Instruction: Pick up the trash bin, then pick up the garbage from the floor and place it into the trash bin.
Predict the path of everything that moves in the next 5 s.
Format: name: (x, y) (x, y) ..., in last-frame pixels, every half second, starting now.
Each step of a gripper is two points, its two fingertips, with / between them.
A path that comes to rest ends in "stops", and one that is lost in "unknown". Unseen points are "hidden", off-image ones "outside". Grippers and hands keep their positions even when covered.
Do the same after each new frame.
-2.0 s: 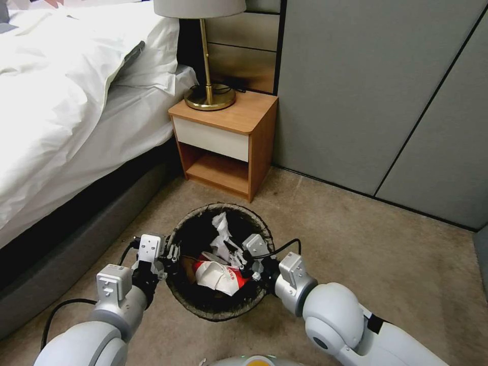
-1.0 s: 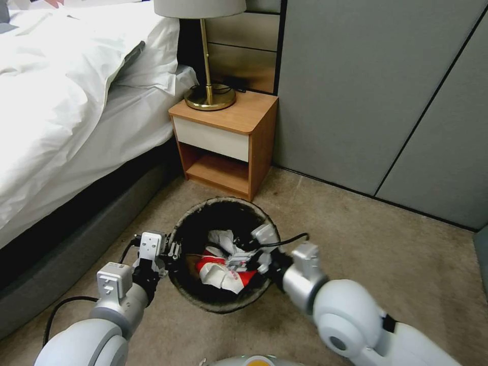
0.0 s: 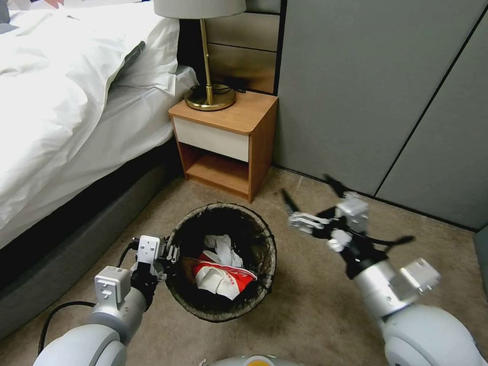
silver and gold snack wrapper: hidden hidden hidden hidden hidden hidden (254, 238) (274, 242) (301, 251) (324, 259) (324, 259)
yellow snack wrapper: hidden hidden hidden hidden hidden (124, 360) (131, 353) (143, 339) (159, 324) (180, 310) (180, 310)
robot's right gripper: (324, 176)/(283, 191) (396, 203)/(345, 205) (404, 228)/(353, 226) (400, 235)/(349, 233) (399, 235)/(349, 233) (398, 235)/(348, 233) (397, 236)/(348, 233) (397, 236)/(348, 233) (397, 237)/(348, 234) (393, 239)/(347, 235) (369, 252)/(335, 238)

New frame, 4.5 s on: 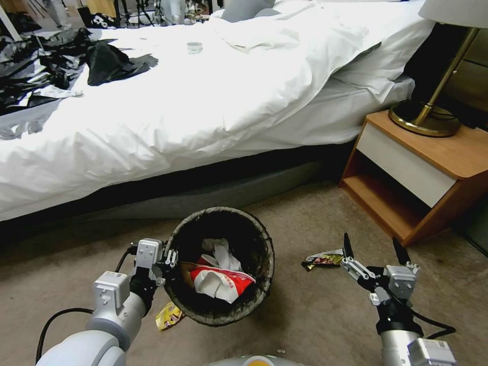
robot's right gripper: (393, 239)/(347, 235) (369, 252)/(335, 238) (345, 264)/(319, 244) (342, 265)/(319, 244) (337, 258)/(315, 239) (334, 260)/(313, 241) (335, 261)/(314, 243) (338, 263)/(317, 244) (338, 266)/(317, 247) (333, 263)/(320, 252) (327, 257)/(325, 255)

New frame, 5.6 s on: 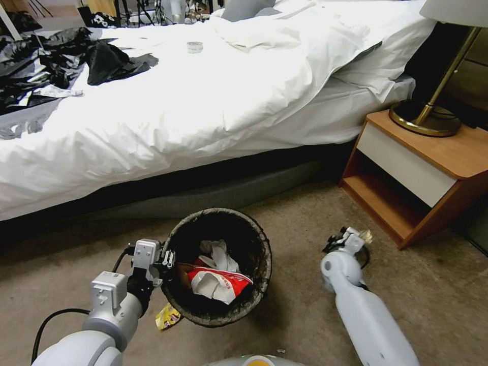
silver and gold snack wrapper: (348, 242) (358, 207) (300, 191) (262, 209) (238, 226) (234, 242) (234, 253) (237, 255) (237, 255) (235, 256) (233, 257)
robot's right gripper: (337, 244)/(337, 244) (348, 204)/(348, 204) (289, 189)/(288, 189) (245, 213)/(245, 213) (225, 238)/(224, 238) (227, 244)/(215, 257) (240, 228)/(212, 256) (246, 219)/(216, 249) (261, 204)/(227, 232) (345, 183)/(301, 197) (410, 201)/(355, 202)

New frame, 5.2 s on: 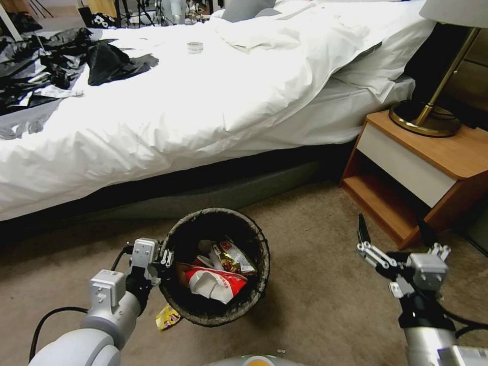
black-lined trash bin: (214, 267) (210, 261) (203, 255) (199, 256) (199, 259) stops
crumpled white tissue: (213, 255) (209, 249) (202, 245) (197, 246) (196, 249) stops
crushed red and white paper cup: (216, 283) (212, 277) (205, 272) (201, 273) (200, 276) stops
silver and gold snack wrapper: (233, 257) (229, 251) (222, 246) (218, 246) (217, 249) stops
yellow snack wrapper: (180, 310) (189, 305) (197, 300) hidden (247, 287) (261, 289) (284, 290) (307, 298) (312, 301) stops
robot's left gripper: (173, 237)/(173, 237) (171, 230)/(172, 230) (158, 227)/(159, 228) (157, 229)/(158, 229) (155, 234)/(156, 234) stops
robot's right gripper: (418, 219)/(362, 219) (398, 218)/(349, 218) (386, 212)/(340, 213) (385, 211)/(340, 213) (378, 213)/(335, 216) (376, 216)/(333, 219) (371, 222)/(330, 225) (367, 226)/(327, 230) (342, 247)/(309, 257) (331, 269)/(304, 283) (335, 282)/(310, 295)

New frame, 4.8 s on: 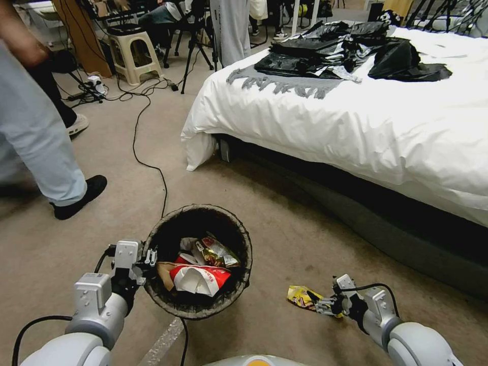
yellow snack wrapper: (314, 301) (314, 301) (314, 301) (314, 301) (312, 300) (310, 299) (311, 295) (322, 276) (327, 223) (276, 198) (229, 212)
robot's right gripper: (334, 278)/(309, 293) (333, 281)/(308, 295) (327, 288)/(303, 301) (325, 294)/(301, 306) (325, 296)/(302, 307) (318, 296)/(307, 301) (312, 298)/(312, 298) (328, 280)/(328, 280) (334, 219)/(334, 219) (278, 204)/(278, 204) (252, 212)/(251, 212)

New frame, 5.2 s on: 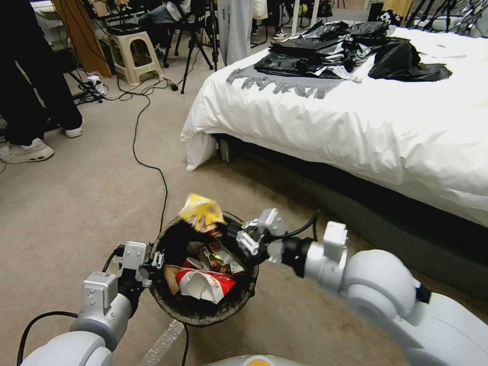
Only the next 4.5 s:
black-lined trash bin: (204, 268) (204, 268) (206, 263) (207, 261) (207, 260) (205, 258) (203, 256) (200, 254) stops
crushed red and white paper cup: (205, 284) (205, 284) (207, 280) (210, 279) (210, 278) (208, 277) (207, 274) (204, 271) stops
silver and gold snack wrapper: (223, 258) (223, 258) (224, 253) (226, 251) (226, 251) (224, 249) (222, 247) (220, 244) stops
yellow snack wrapper: (210, 218) (191, 236) (195, 241) (199, 252) (199, 251) (197, 250) (195, 248) (192, 246) stops
robot's left gripper: (162, 236)/(163, 236) (163, 241)/(163, 241) (164, 235)/(165, 235) (165, 232)/(166, 232) (165, 231)/(165, 231) (163, 231)/(163, 231) (159, 231)/(160, 231) (155, 230)/(156, 230) stops
robot's right gripper: (238, 214)/(238, 214) (202, 240)/(202, 240) (210, 233)/(201, 244) (225, 211)/(200, 239) (267, 180)/(233, 205) (331, 163)/(292, 175) (368, 197)/(323, 203) (362, 200)/(318, 206) (358, 204)/(315, 209) (354, 208)/(312, 214)

